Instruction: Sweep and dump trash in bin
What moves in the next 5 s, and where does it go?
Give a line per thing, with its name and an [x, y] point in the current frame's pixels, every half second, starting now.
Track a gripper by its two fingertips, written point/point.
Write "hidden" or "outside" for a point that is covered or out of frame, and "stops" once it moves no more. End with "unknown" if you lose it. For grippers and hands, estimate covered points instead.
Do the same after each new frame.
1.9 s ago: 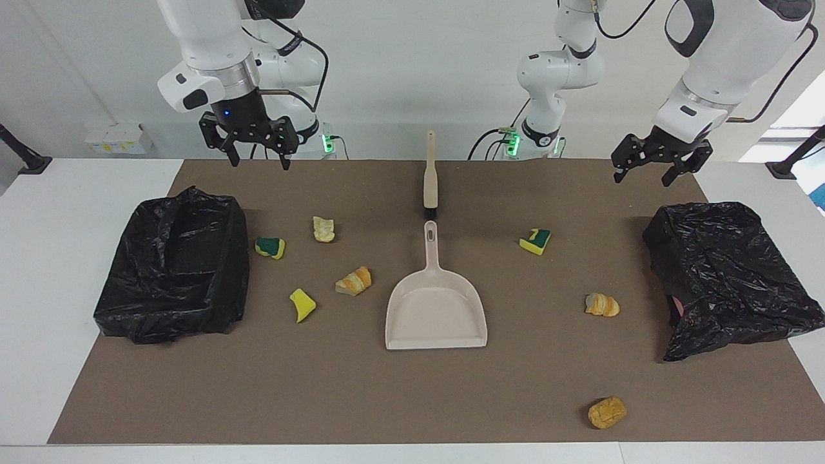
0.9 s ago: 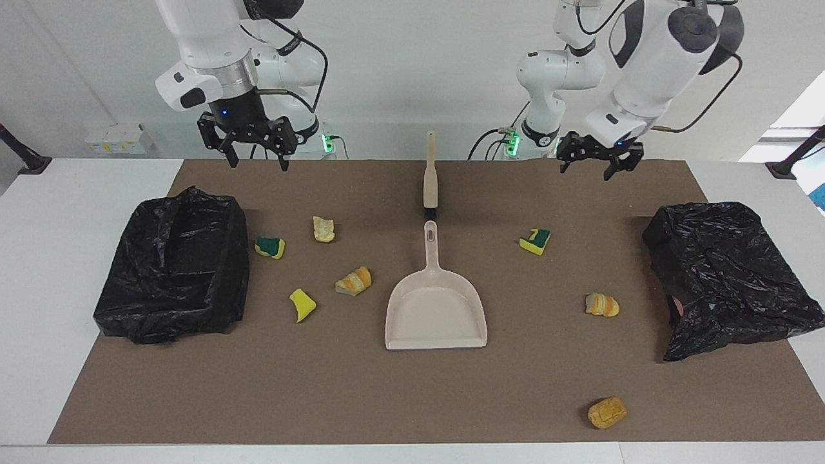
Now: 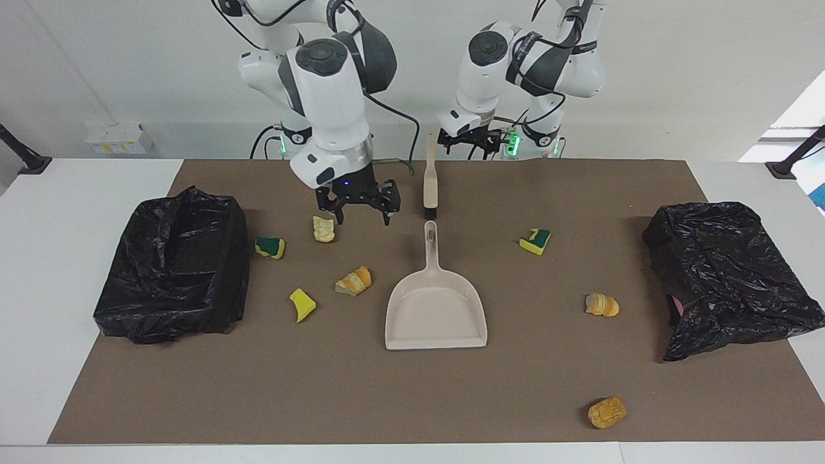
beige dustpan: [436, 302] [436, 302] [436, 302] [436, 302] [440, 299] [435, 287] [423, 271] [418, 258] [417, 253] stops
beige hand brush with black bristles: [431, 180] hidden hidden hidden hidden [446, 191] [486, 219] [543, 268] [591, 315] [623, 359] [637, 383]
robot's left gripper: [449, 153]/[482, 158] [426, 155]/[456, 159] [416, 146]/[444, 149] [418, 149]/[440, 150] [422, 151]/[436, 151] [430, 158]/[438, 158] [465, 184]/[473, 183] [521, 227]/[530, 225] [561, 266]/[571, 264] [592, 307]/[602, 305] [601, 327]/[612, 327]
robot's right gripper: [343, 222]/[385, 223] [402, 246]/[440, 247] [411, 259]/[445, 260] [421, 260]/[434, 260] [420, 254]/[433, 252] [391, 253]/[401, 246] [374, 258]/[378, 248] [376, 249]/[378, 239] stops

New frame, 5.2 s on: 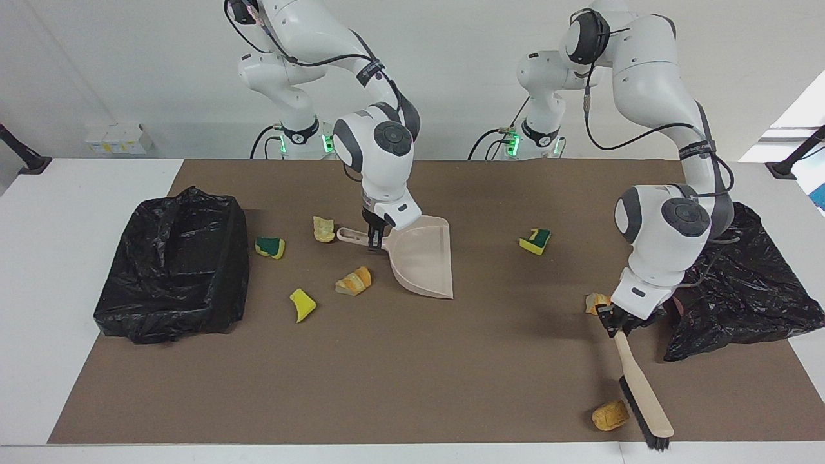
beige hand brush with black bristles: [642, 391] [648, 391] [636, 387] [619, 369] [600, 342] [595, 334] [597, 347] [572, 323] [536, 292] [490, 261] [474, 247]
brown bread roll: [611, 415] [606, 411] [606, 412] [600, 406] [584, 389] [565, 368] [560, 359] [541, 337] [506, 304] [454, 267] [417, 236]
robot's left gripper: [612, 334]/[623, 333] [633, 336]/[644, 337] [634, 335]/[646, 338] [629, 325]/[641, 329] [623, 295]/[632, 302] [624, 296]/[635, 302] [615, 310]/[626, 316] [596, 284]/[605, 289] [567, 254]/[575, 260] [506, 223]/[514, 228] [477, 205]/[486, 209]

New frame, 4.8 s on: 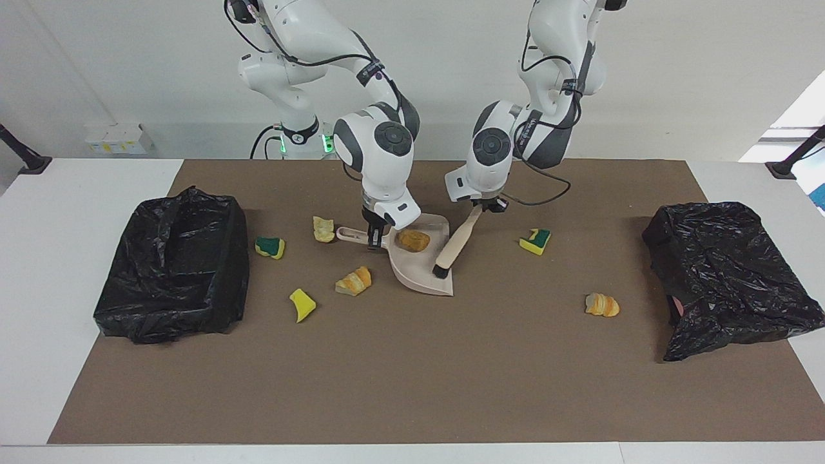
beige hand brush with black bristles: [458, 242] [506, 256] [588, 268] [587, 261] [585, 253] [539, 241] [493, 240] [547, 262] [590, 278] [551, 276] [485, 256]
orange striped croissant: [602, 304] [602, 304] [602, 304] [593, 304] [583, 304] [576, 309] [576, 309] [576, 309] [576, 309] [533, 304] [471, 280]
yellow and green sponge: [535, 241] [535, 241] [535, 241] [535, 241] [535, 241] [515, 237] [498, 232] stops
robot's left gripper: [477, 206]/[484, 210] [508, 216]/[517, 219] [570, 230]/[579, 230] [605, 223]/[613, 222] [574, 216]/[583, 216] [526, 206]/[535, 205] [476, 205]/[484, 204] [530, 228]/[539, 226] [579, 243]/[587, 242] [544, 239]/[553, 239] [487, 218]/[495, 220]

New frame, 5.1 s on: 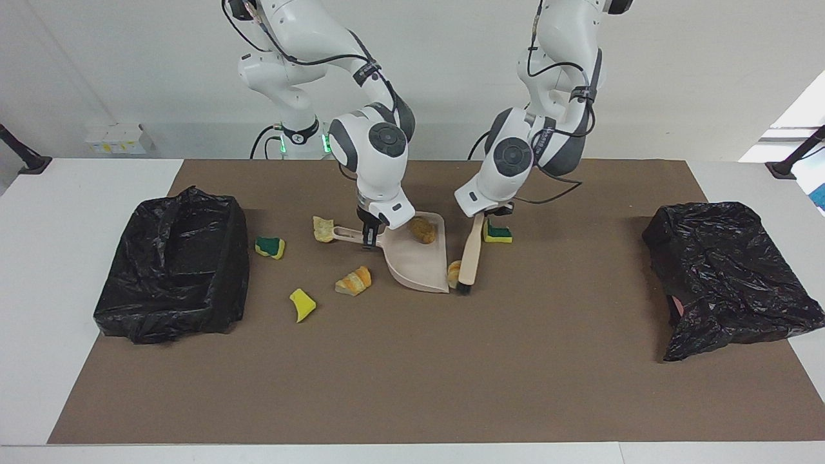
beige dustpan: [411, 250] [411, 250] [411, 250] [411, 250] [412, 251] [412, 251] [412, 251] [409, 254] [407, 255] [406, 257] [389, 260]
beige hand brush with black bristles: [470, 251] [469, 235] [502, 224] [513, 217] [477, 217] [468, 224] [478, 232] [476, 234] [445, 222] [467, 230] [478, 228]
brown bread roll: [421, 229] [423, 229] [423, 229] [423, 229] [423, 229] [421, 231] [420, 233] [416, 235] [415, 235] [413, 236] [399, 240]
orange striped croissant: [458, 275] [421, 249] [410, 241] [410, 241] [411, 241] [408, 242] [404, 244] [399, 247] [397, 249] [396, 251] [381, 254]
yellow and green sponge: [498, 232] [498, 232] [498, 232] [497, 232] [463, 237] [448, 242] [446, 246] [443, 249] [423, 253] [423, 256] [408, 260]
robot's left gripper: [474, 211]/[483, 214] [463, 196]/[472, 198] [486, 185]/[494, 183] [494, 183]/[502, 180] [453, 188]/[461, 186] [427, 183]/[435, 182] [454, 201]/[462, 200] [459, 202]/[467, 201] [433, 187]/[442, 188] [455, 202]/[464, 202] [461, 195]/[469, 194]
robot's right gripper: [367, 247]/[368, 237] [367, 247]/[368, 237] [367, 247]/[368, 237] [367, 247]/[368, 237] [369, 250]/[370, 239] [370, 250]/[370, 240] [370, 250]/[370, 240] [365, 252]/[366, 242] [364, 253]/[364, 243] [364, 253]/[364, 243] [346, 257]/[348, 247]

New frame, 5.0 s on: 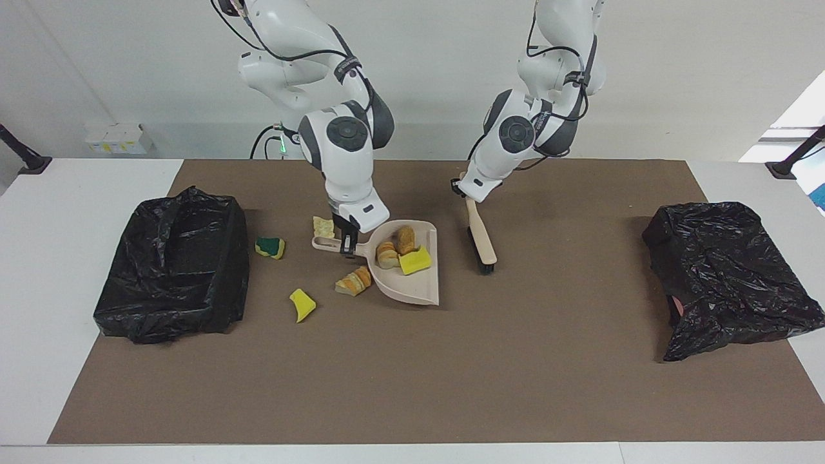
beige dustpan: [396, 260] [313, 260] [234, 259] [176, 250] [154, 249] [150, 243] [143, 233] [141, 221] [175, 223] [252, 241] [330, 265]
beige hand brush with black bristles: [480, 229] [461, 214] [445, 200] stops
brown bread roll: [405, 240] [328, 238] [255, 236] [200, 229] [195, 234] [213, 239] [213, 238] [213, 238] hidden [211, 238] [211, 238]
orange striped croissant: [388, 254] [307, 254] [228, 253] [170, 242] [166, 240] [190, 240] [190, 239] [191, 240] hidden [188, 247] [188, 247]
yellow and green sponge: [415, 260] [332, 260] [253, 259] [197, 252] [187, 257] [204, 262] [203, 263] [201, 264] [191, 283] stops
robot's left gripper: [463, 196]/[471, 195] [435, 170]/[443, 169] [431, 170]/[439, 170] [435, 183]/[462, 177] [477, 209]/[508, 206] [543, 211]/[579, 215] [594, 188]/[635, 191] [603, 184]/[645, 187] [604, 184]/[647, 188] [607, 190]/[650, 194] [607, 191]/[650, 194]
robot's right gripper: [350, 257]/[351, 247] [267, 260]/[270, 249] [170, 251]/[178, 240] [104, 233]/[112, 222] [90, 227]/[98, 216] [98, 216]/[104, 204] [94, 206]/[98, 194] [86, 193]/[89, 180] [116, 199]/[120, 186] [195, 203]/[205, 194] [298, 218]/[311, 214]

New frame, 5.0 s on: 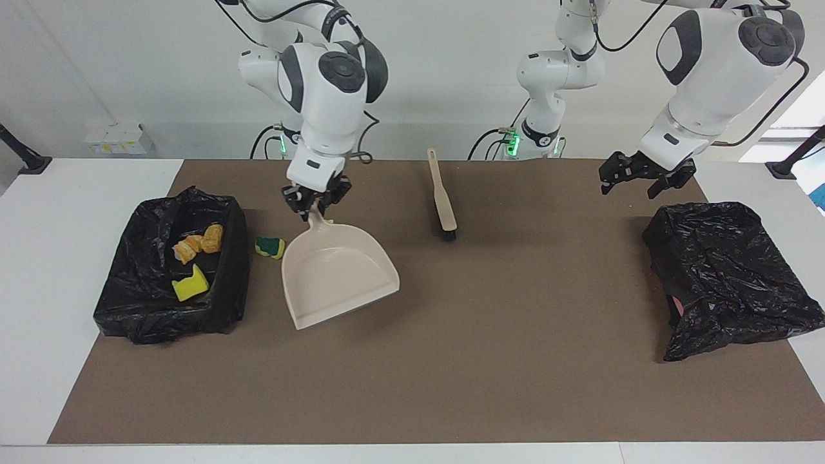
beige dustpan: [335, 267] [424, 281] [469, 294] [465, 298] stops
beige hand brush with black bristles: [443, 200] [443, 200] [443, 200] [443, 200] [443, 200] hidden [443, 200] [443, 200] [443, 200] [440, 200] [427, 198]
robot's left gripper: [607, 191]/[650, 194] [607, 191]/[650, 194] [604, 191]/[647, 195] [589, 203]/[633, 208] [581, 216]/[625, 221] [551, 237]/[593, 243] [480, 250]/[519, 254] [452, 248]/[487, 252] [451, 242]/[483, 244] [450, 240]/[472, 241] [455, 239]/[467, 240]
robot's right gripper: [306, 218]/[320, 215] [403, 230]/[416, 229] [455, 247]/[468, 246] [453, 253]/[465, 253] [444, 254]/[469, 253] [428, 221]/[464, 220] [425, 186]/[457, 184] [418, 167]/[448, 165] [418, 167]/[444, 166] [431, 172]/[439, 171] [407, 162]/[416, 162]

